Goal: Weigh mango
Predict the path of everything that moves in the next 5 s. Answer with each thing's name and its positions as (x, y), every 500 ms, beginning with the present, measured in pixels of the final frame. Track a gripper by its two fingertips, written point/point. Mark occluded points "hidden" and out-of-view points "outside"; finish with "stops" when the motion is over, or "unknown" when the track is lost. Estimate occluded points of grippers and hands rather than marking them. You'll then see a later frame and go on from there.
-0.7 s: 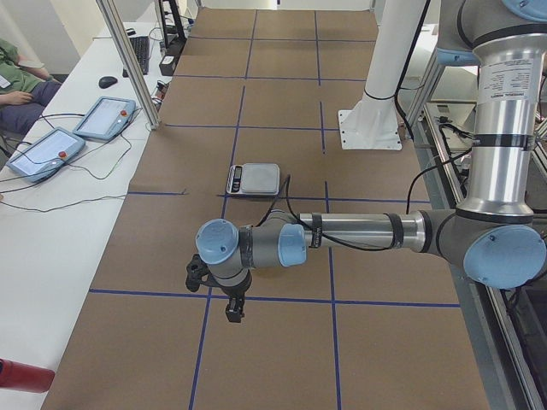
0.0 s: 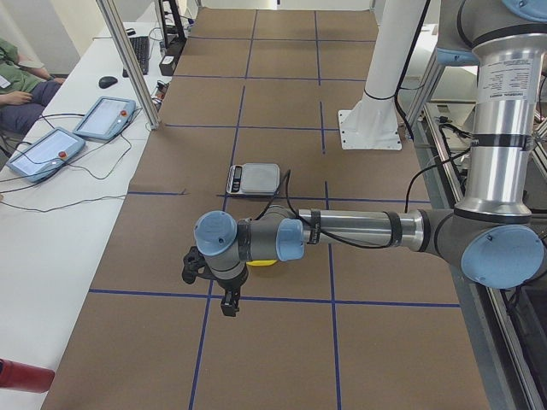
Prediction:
yellow mango: (262, 256) (262, 256) (262, 256) (262, 256) (262, 251) (263, 244) (261, 229) (246, 184) (247, 177) (251, 176) (253, 175)
black robot gripper: (229, 316)/(231, 305) (233, 292)/(235, 281) (242, 278)/(244, 267) (255, 268)/(256, 258) (260, 261)/(261, 251) (261, 255)/(262, 245) (258, 239)/(260, 230) (244, 193)/(245, 186) (245, 185)/(246, 178) stops

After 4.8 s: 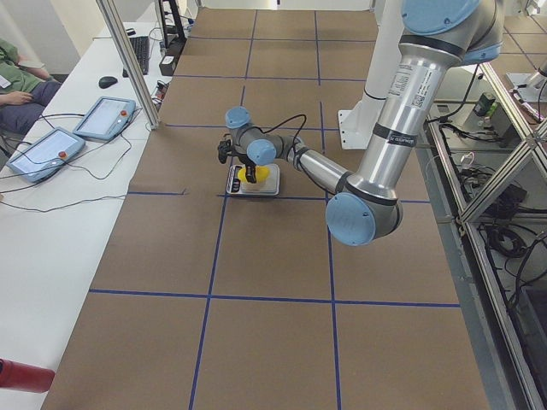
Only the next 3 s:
black robot gripper: (251, 182)/(252, 174) (240, 185)/(242, 177) (229, 187)/(231, 180) (226, 241)/(228, 232) (230, 289)/(231, 278) (237, 306)/(239, 295) (240, 312)/(242, 301)

